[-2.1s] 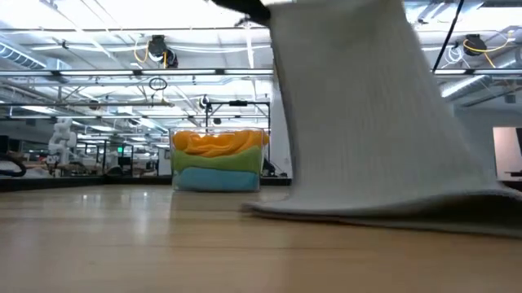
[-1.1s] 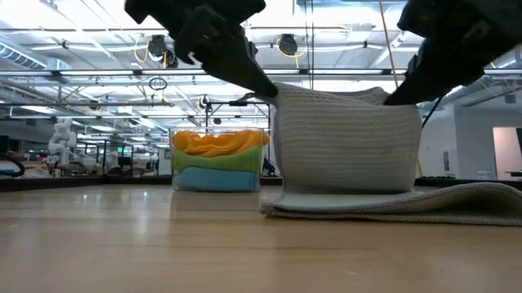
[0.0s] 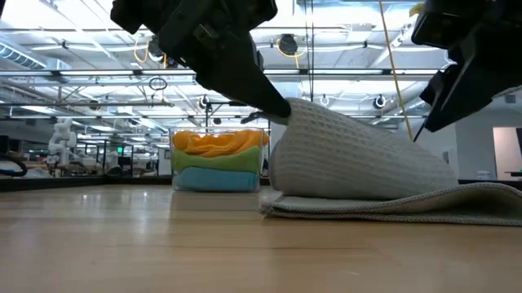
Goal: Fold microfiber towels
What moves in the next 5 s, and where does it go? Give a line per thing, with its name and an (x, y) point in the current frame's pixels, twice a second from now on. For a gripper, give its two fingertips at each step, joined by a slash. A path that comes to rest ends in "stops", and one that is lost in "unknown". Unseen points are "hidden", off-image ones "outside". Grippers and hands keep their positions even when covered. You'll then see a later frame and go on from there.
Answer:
gray waffle-weave towel: (365, 179) (368, 175) (370, 173) (375, 167) (385, 176) (386, 177) (377, 173) (368, 172) (360, 170) (357, 167) (356, 166)
robot's left gripper: (286, 113)/(286, 112) (294, 97)/(294, 97) (296, 95)/(296, 94) (303, 83)/(303, 83) (303, 104)/(303, 104) (305, 115)/(305, 115) (293, 117)/(293, 117) (302, 118)/(302, 118) (307, 70)/(308, 70) (297, 80)/(297, 80) (298, 77)/(298, 76)
robot's right gripper: (445, 114)/(432, 126) (436, 124)/(421, 147) (411, 131)/(397, 155) (426, 125)/(425, 125) (444, 108)/(443, 108) (458, 118)/(457, 119) (448, 145)/(447, 145) (446, 126)/(446, 127) (393, 96)/(393, 97) (390, 97)/(389, 97) (376, 80)/(376, 80)

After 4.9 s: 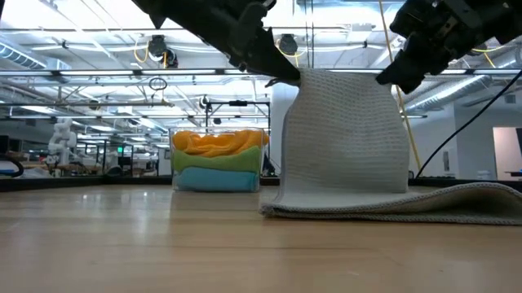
gray waffle-weave towel: (356, 166) (357, 167) (356, 169) (354, 170) (350, 173) (347, 175) (352, 170) (359, 164) (363, 167) (369, 171) (375, 170)
robot's left gripper: (296, 79)/(297, 78) (296, 79)/(296, 79) (297, 75)/(297, 75) (305, 75)/(305, 75) (300, 87)/(300, 86) (301, 87)/(301, 87) (304, 84)/(304, 84) (310, 72)/(310, 71) (302, 81)/(302, 80) (298, 94)/(298, 93) (306, 97)/(306, 96)
robot's right gripper: (378, 84)/(378, 84) (383, 90)/(383, 90) (395, 93)/(395, 93) (377, 98)/(377, 99) (361, 106)/(361, 106) (366, 115)/(366, 115) (381, 98)/(381, 98) (405, 80)/(405, 81) (411, 87)/(411, 88) (434, 107)/(434, 107) (446, 96)/(445, 97)

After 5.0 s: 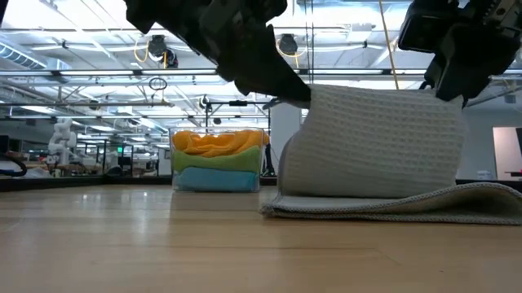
gray waffle-weave towel: (375, 170) (381, 178) (384, 182) (387, 187) (389, 192) (390, 196) stops
robot's left gripper: (306, 97)/(306, 96) (297, 123)/(297, 122) (292, 138)/(292, 137) (289, 135)/(288, 132) (309, 86)/(310, 78) (311, 170)/(311, 166) (305, 118)/(307, 110) (297, 138)/(302, 134) (306, 161)/(310, 158) (296, 147)/(301, 147) (311, 105)/(317, 99)
robot's right gripper: (446, 96)/(445, 97) (452, 115)/(451, 116) (461, 145)/(460, 145) (478, 138)/(466, 150) (471, 105)/(452, 123) (424, 141)/(423, 142) (442, 159)/(441, 159) (467, 129)/(454, 136) (447, 145)/(438, 155) (434, 144)/(428, 156) (413, 178)/(414, 189)

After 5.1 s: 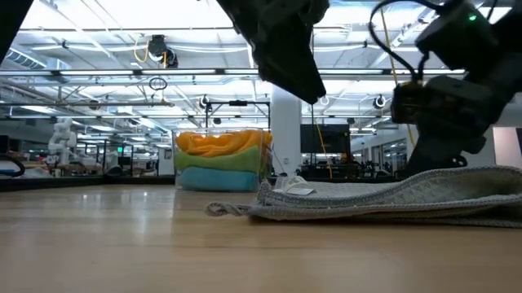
gray waffle-weave towel: (387, 199) (383, 201) (383, 201) (382, 200) (380, 198) (371, 190) (362, 181) (358, 167) (368, 164) (383, 172) (386, 186)
robot's left gripper: (312, 104)/(318, 98) (299, 125)/(304, 121) (299, 143)/(303, 139) (291, 163)/(293, 159) (300, 182)/(302, 177) (295, 193)/(295, 193) (286, 144)/(286, 144) (272, 119)/(271, 120) (275, 110)/(275, 110) (281, 107)/(278, 96) (303, 59)/(314, 35)
robot's right gripper: (407, 180)/(408, 191) (408, 179)/(408, 193) (407, 190)/(407, 203) (414, 200)/(413, 202) (412, 201)/(411, 202) (406, 199)/(405, 200) (394, 156)/(394, 157) (391, 121)/(390, 122) (429, 122)/(427, 123) (487, 143)/(467, 152) outside/(507, 122)

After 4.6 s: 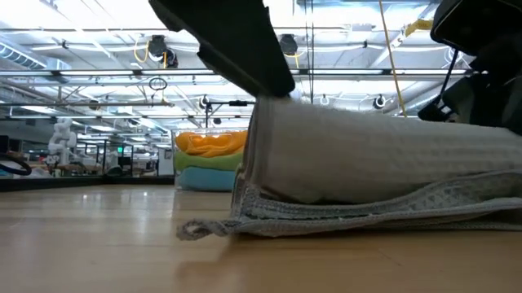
gray waffle-weave towel: (386, 173) (387, 189) (387, 204) (386, 197) (275, 94) (251, 103) (233, 116) (234, 146) (232, 148) hidden hidden
robot's left gripper: (283, 107)/(280, 92) (300, 90)/(315, 70) (288, 196)/(310, 180) (299, 209)/(301, 208) (264, 68)/(263, 67) (232, 71)/(232, 71) (227, 98)/(227, 98) (224, 148)/(223, 148) (224, 143)/(222, 145) (242, 97)/(243, 96) (247, 146)/(247, 146)
robot's right gripper: (503, 130)/(469, 147) outside/(506, 123) outside/(510, 159) outside/(486, 170) (450, 142)/(429, 139) (408, 116)/(396, 112) (387, 123)/(380, 117) (378, 128)/(372, 123) (376, 130)/(370, 124) stops

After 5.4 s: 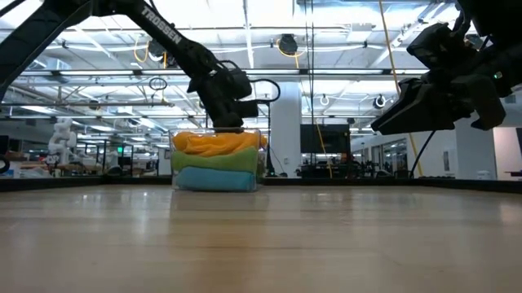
robot's left gripper: (246, 162)/(246, 162) (227, 121)/(227, 121) (213, 147)/(213, 147) (211, 161)/(211, 161) (235, 119)/(235, 119) (257, 142)/(257, 142) (252, 116)/(252, 116) (236, 48)/(236, 48) (204, 50)/(204, 50) (195, 66)/(195, 66) (186, 84)/(186, 84)
robot's right gripper: (378, 131)/(373, 128) (379, 132)/(374, 129) (379, 131)/(374, 128) (379, 132)/(374, 129) (379, 131)/(374, 128) (378, 131)/(374, 129) (375, 126)/(374, 126) (382, 74)/(382, 74) (389, 58)/(389, 58) (386, 80)/(386, 80) (395, 84)/(395, 84)

